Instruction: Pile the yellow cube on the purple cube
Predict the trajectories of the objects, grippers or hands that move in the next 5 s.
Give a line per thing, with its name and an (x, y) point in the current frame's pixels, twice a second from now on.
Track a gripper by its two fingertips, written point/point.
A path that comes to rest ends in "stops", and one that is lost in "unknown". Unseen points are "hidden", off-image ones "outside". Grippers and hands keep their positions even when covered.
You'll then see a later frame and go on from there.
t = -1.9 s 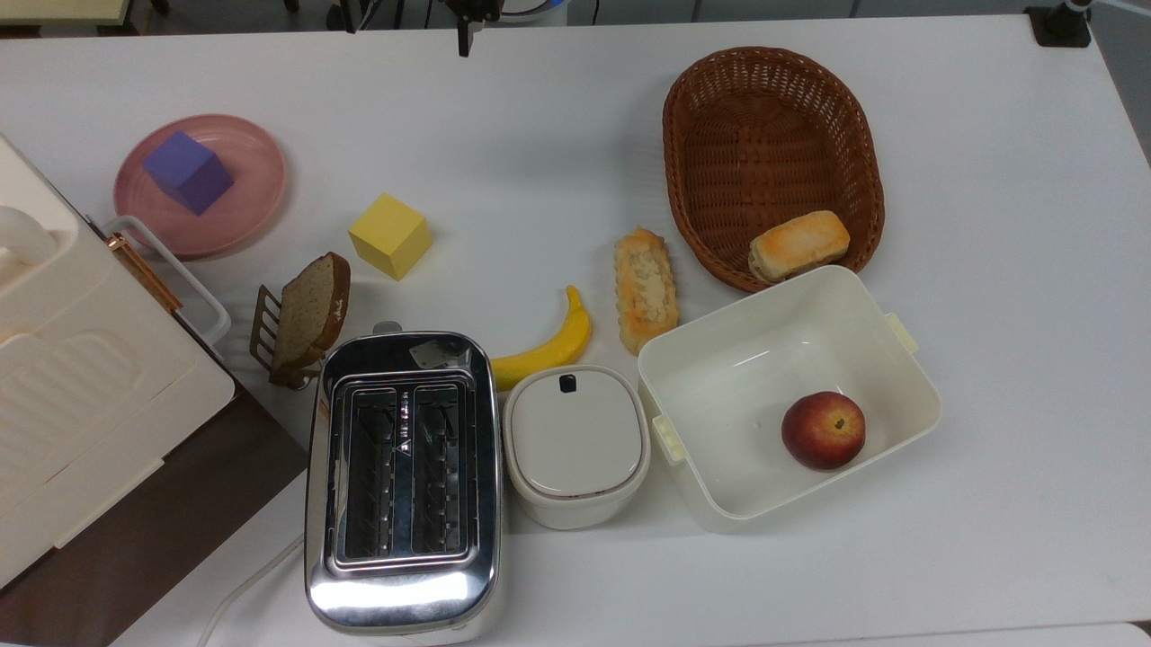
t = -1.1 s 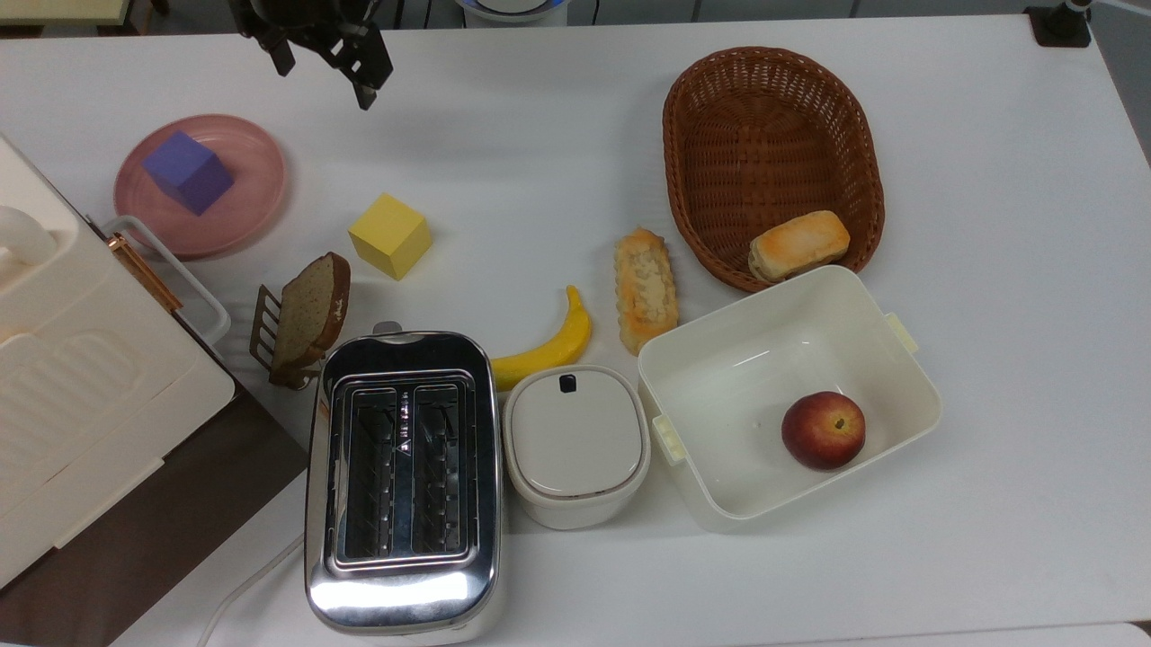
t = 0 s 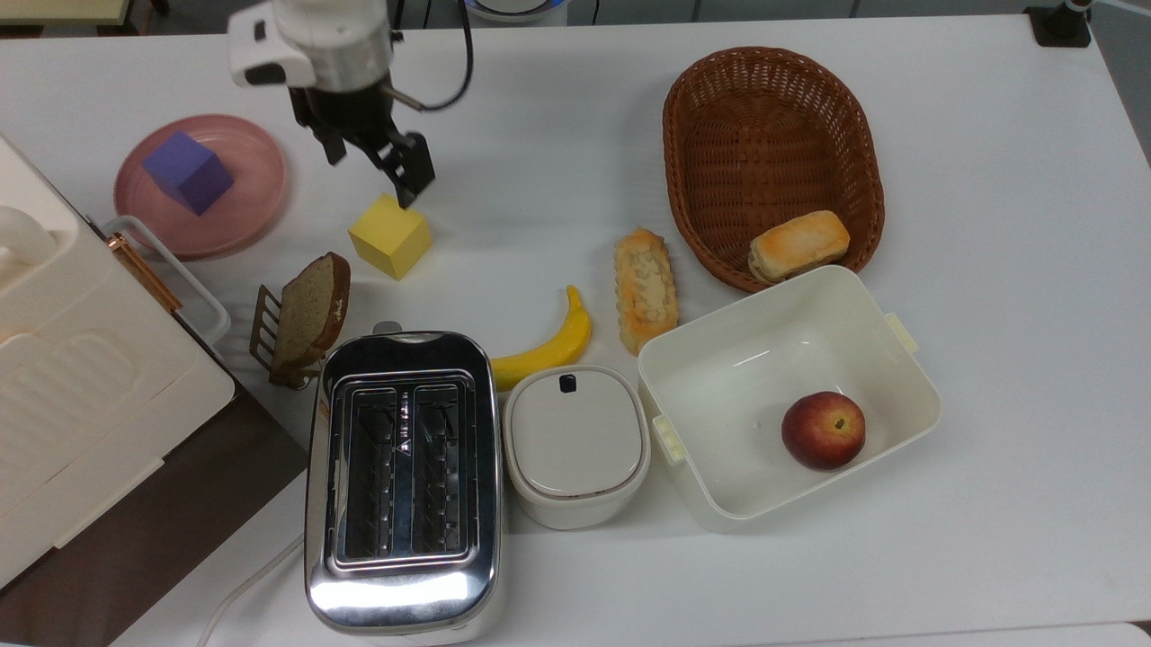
yellow cube: (390, 237) (390, 237) (390, 237) (390, 237) (390, 237) (390, 237) (369, 225) (283, 163) (161, 79) (142, 106) (157, 132)
gripper: (342, 163)/(406, 204) (362, 197)/(421, 240) (364, 204)/(423, 247) (366, 207)/(424, 250) (354, 203)/(409, 248) (357, 208)/(413, 252) (366, 221)/(401, 248) (252, 128)/(286, 157) (133, 51)/(166, 79) (122, 95)/(154, 122) (139, 122)/(172, 148)

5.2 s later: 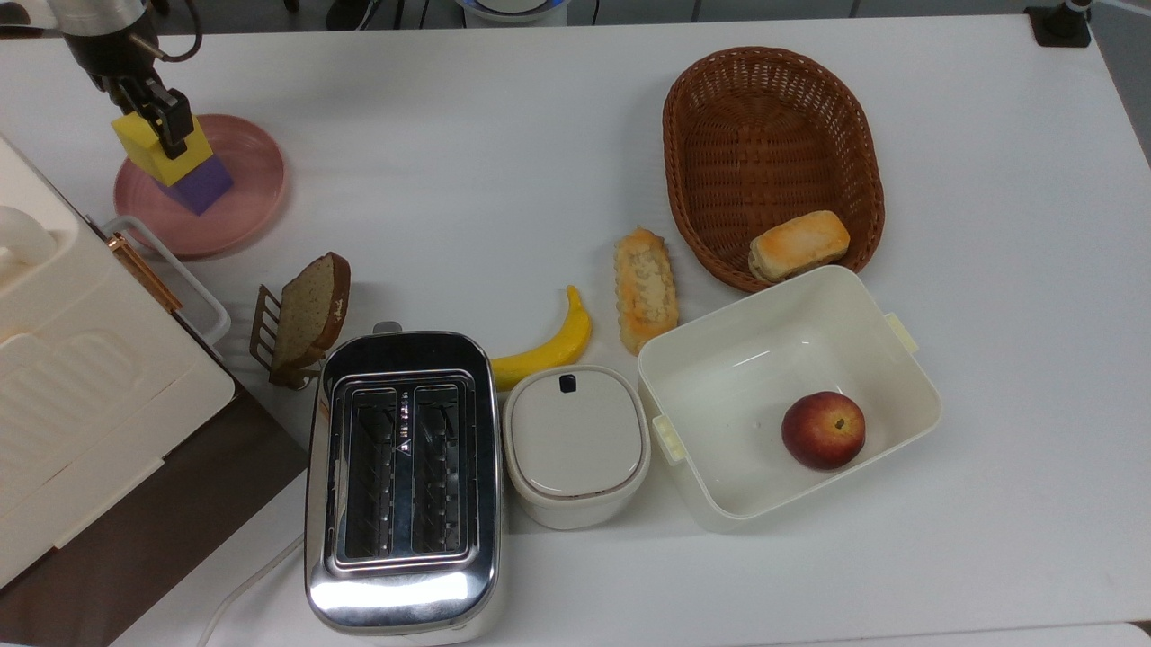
gripper: (142, 125)/(175, 150) (148, 128)/(182, 152) (149, 126)/(183, 151) (147, 124)/(180, 149) (137, 113)/(192, 152) (121, 88)/(180, 130) outside/(254, 37) (348, 60)/(444, 85) (328, 66)/(424, 90) (319, 61)/(416, 84) (327, 65)/(426, 83)

